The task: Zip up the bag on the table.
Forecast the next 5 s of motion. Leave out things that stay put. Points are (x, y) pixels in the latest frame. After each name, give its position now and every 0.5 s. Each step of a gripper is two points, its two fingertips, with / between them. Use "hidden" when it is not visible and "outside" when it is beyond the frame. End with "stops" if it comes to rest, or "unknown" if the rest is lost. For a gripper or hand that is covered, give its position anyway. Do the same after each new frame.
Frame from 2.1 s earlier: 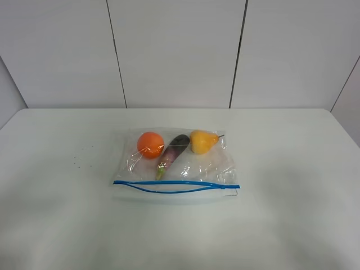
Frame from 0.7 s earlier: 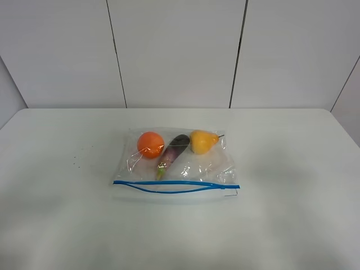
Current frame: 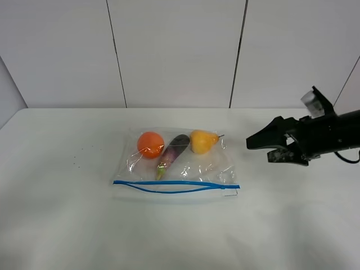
right gripper: (247, 144)/(268, 157) (244, 159)/(255, 174) (235, 158)/(246, 172) (233, 160)/(244, 175) (223, 162)/(235, 177) (212, 168)/(224, 180) (208, 167)/(220, 180) (210, 168)/(218, 178) (212, 170)/(217, 177) stops

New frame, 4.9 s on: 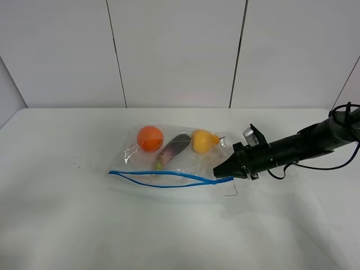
clear zip bag with blue zipper, holding toy produce: (173, 156) (172, 154) (171, 152) (171, 147) (170, 144) stops
left gripper: outside outside outside outside outside (93, 94)/(66, 113) (142, 111)/(128, 134) (201, 136)/(201, 162) (211, 151)/(211, 173) (212, 152)/(212, 173) (210, 150)/(211, 169)
right gripper: (214, 172)/(216, 175) (212, 170)/(215, 173) (212, 166)/(214, 169) (213, 158)/(215, 161) (213, 153)/(215, 156) stops

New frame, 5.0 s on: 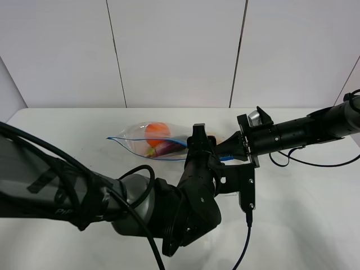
clear zip bag with blue zipper, holding toy produce: (170, 142) (170, 142) (170, 142) (170, 142) (170, 142) (170, 142) (172, 142) (174, 142) (176, 142) stops
left gripper: (209, 150)/(210, 169) (211, 153)/(212, 168) (211, 156)/(211, 164) (212, 158)/(212, 162) (212, 159)/(212, 162) (213, 159)/(213, 162) (196, 155)/(196, 158) (175, 150)/(175, 153) (155, 145)/(155, 148) (134, 142)/(134, 145) (122, 141)/(122, 144)
right gripper: (213, 151)/(214, 154) (213, 151)/(214, 154) (213, 151)/(214, 154) (213, 151)/(214, 154) (213, 151)/(214, 154) (213, 151)/(214, 154) (215, 151)/(217, 154) (219, 151)/(220, 154) (222, 151)/(223, 155) stops

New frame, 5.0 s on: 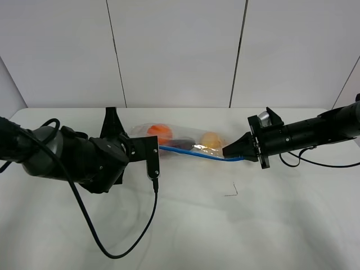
left gripper: (121, 141)/(121, 143) (115, 140)/(115, 143) (114, 139)/(115, 145) (111, 132)/(114, 154) (108, 131)/(113, 155) (97, 126)/(97, 149) (66, 123)/(58, 137) outside outside outside outside

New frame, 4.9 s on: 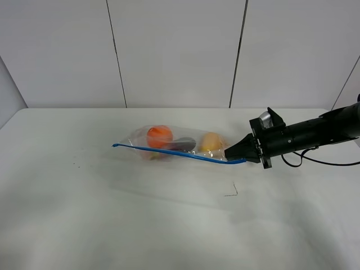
clear zip bag with blue zipper, holding toy produce: (179, 143) (180, 146) (181, 149) (182, 156) (182, 157) (182, 161) (182, 167) stops
right gripper: (225, 154)/(227, 157) (224, 151)/(228, 159) (222, 149)/(229, 161) (220, 145)/(233, 164) (220, 145)/(233, 165) (225, 149)/(241, 167) (252, 151)/(279, 160) (282, 146)/(319, 144) (288, 145)/(320, 144) (317, 161)/(336, 167) (354, 196)/(358, 201)

